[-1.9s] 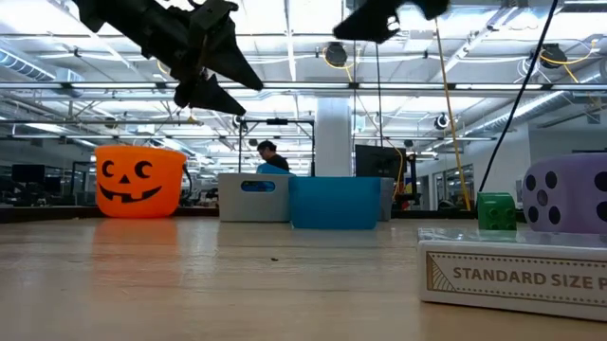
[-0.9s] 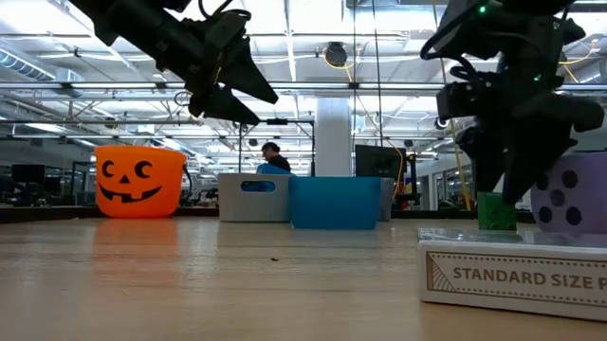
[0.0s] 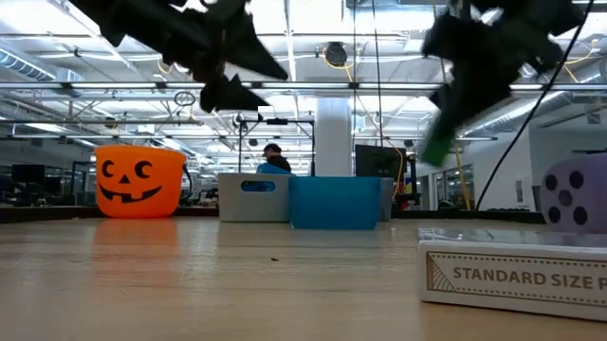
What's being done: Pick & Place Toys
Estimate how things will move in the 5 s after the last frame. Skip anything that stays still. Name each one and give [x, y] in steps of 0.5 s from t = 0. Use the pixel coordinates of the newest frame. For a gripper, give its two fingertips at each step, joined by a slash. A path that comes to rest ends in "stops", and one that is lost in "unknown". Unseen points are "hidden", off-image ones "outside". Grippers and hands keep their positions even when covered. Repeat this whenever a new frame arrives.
small green die: [436, 149] [381, 72] [344, 38] [336, 38] [328, 36] [328, 36] [317, 41] [266, 60] [233, 145] [228, 163] hidden
robot's left gripper: [271, 111]/[287, 80] [289, 64]/[293, 19] [320, 50]/[329, 15] [324, 52]/[333, 16] [324, 55]/[333, 21] [328, 36]/[330, 25] [327, 35]/[329, 24] [262, 55]/[268, 50] [230, 156]/[238, 153] [230, 163]/[240, 161] [228, 161]/[252, 155]
robot's right gripper: [431, 135]/[428, 136] [369, 22]/[367, 25] [352, 30]/[350, 34] [342, 23]/[340, 28] [334, 28]/[332, 32] [334, 29]/[333, 33] [349, 40]/[347, 55] [364, 29]/[359, 51] stops

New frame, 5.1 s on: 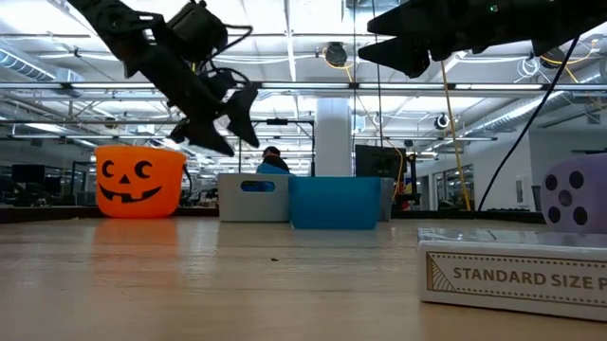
playing card box: [526, 271] [526, 271] [526, 271] [526, 271] [498, 264] [400, 248] [240, 239] [240, 239] [250, 202] [248, 202] [256, 159]
robot's left gripper: [234, 155]/[258, 147] [276, 111]/[291, 79] [319, 85]/[307, 25] [440, 111]/[421, 62] [526, 212]/[544, 212] [333, 256]/[330, 265] [288, 130]/[292, 118] [272, 208]/[260, 208] [249, 240]/[242, 256] [239, 245]/[231, 254] [276, 163]/[278, 161]
robot's right gripper: [364, 28]/[359, 50] [364, 27]/[359, 50] [363, 23]/[358, 44] [363, 19]/[358, 37] outside/[365, 11] outside outside outside/[378, 0] outside/[378, 1] outside/[381, 15] [405, 12]/[379, 42]

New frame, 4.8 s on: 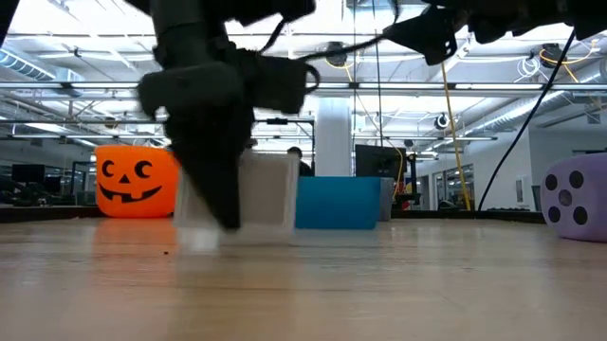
playing card box: [237, 190] [285, 112] [315, 65] [317, 65] [326, 57] [337, 61] [346, 110] [358, 156] [361, 171] [363, 183] [363, 183]
robot's left gripper: [237, 230]/[236, 231] [318, 110]/[321, 105] [327, 98]/[330, 93] [329, 96]/[332, 90] [331, 47]/outside outside [267, 44]/[272, 16] [262, 78]/[275, 56] [264, 75]/[279, 47] stops
robot's right gripper: outside/[382, 30] [370, 26]/[355, 53] [345, 43]/[332, 72] [332, 55]/[330, 63] [331, 53]/[330, 59] [350, 49]/[350, 54] [355, 97]/[357, 98] [360, 145]/[364, 145] [355, 117]/[365, 117] [469, 63]/[447, 73] outside/[564, 138]

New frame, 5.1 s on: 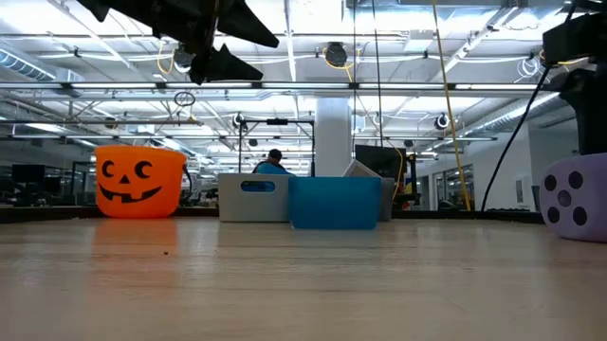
large purple die: [584, 197] [577, 198] [564, 192] [520, 164] [432, 135] [344, 107] [342, 170] [345, 187] [340, 192] [335, 197] [335, 199]
robot's right gripper: outside/[576, 151] outside/[582, 186] [591, 192]/[578, 184] [516, 111]/[512, 111] [439, 66]/[438, 66] [366, 72]/[366, 72] [351, 132]/[352, 132] [347, 146]/[347, 146] [337, 122]/[339, 122] [328, 141]/[328, 141] [335, 173]/[335, 173]

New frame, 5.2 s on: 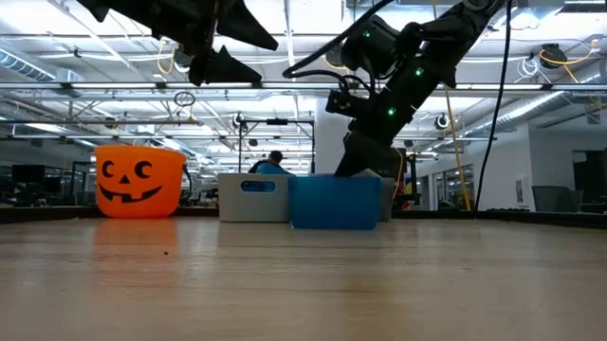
large orange die: hidden hidden hidden hidden hidden hidden hidden [58, 63] [218, 17] [289, 70] [304, 112]
robot's left gripper: [262, 79]/[278, 47] [260, 84]/[278, 48] [140, 114]/[146, 73] outside outside outside outside [31, 68]/[4, 4] outside [276, 68]/[284, 55] [326, 126]/[335, 128]
robot's right gripper: [336, 171]/[336, 171] [331, 162]/[331, 162] [328, 99]/[328, 99] [331, 94]/[331, 94] [328, 88]/[328, 88] [328, 88]/[328, 88] [328, 88]/[328, 88] [328, 87]/[328, 87] [339, 68]/[339, 68] [375, 29]/[375, 29] [381, 29]/[381, 29]

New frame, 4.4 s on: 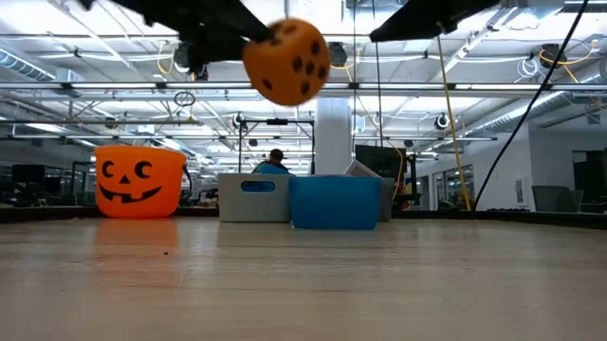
large orange die: [286, 62] [301, 104] [315, 145] [328, 182] [337, 194] stops
robot's left gripper: [264, 52]/[270, 34] [320, 115]/[330, 115] [318, 148]/[325, 155] [318, 161]/[325, 169] [315, 154]/[329, 169] [259, 1]/outside outside [164, 87]/[155, 59] [156, 71]/[136, 37] [152, 76]/[131, 44] [158, 112]/[142, 85]
robot's right gripper: [370, 36]/[370, 36] [380, 25]/[380, 25] [381, 31]/[381, 31] [380, 29]/[380, 29] [380, 30]/[380, 30] [381, 32]/[381, 32] [381, 32]/[381, 32] [387, 24]/[387, 24] [446, 35]/[446, 35] [477, 50]/[477, 50] [486, 63]/[486, 63]

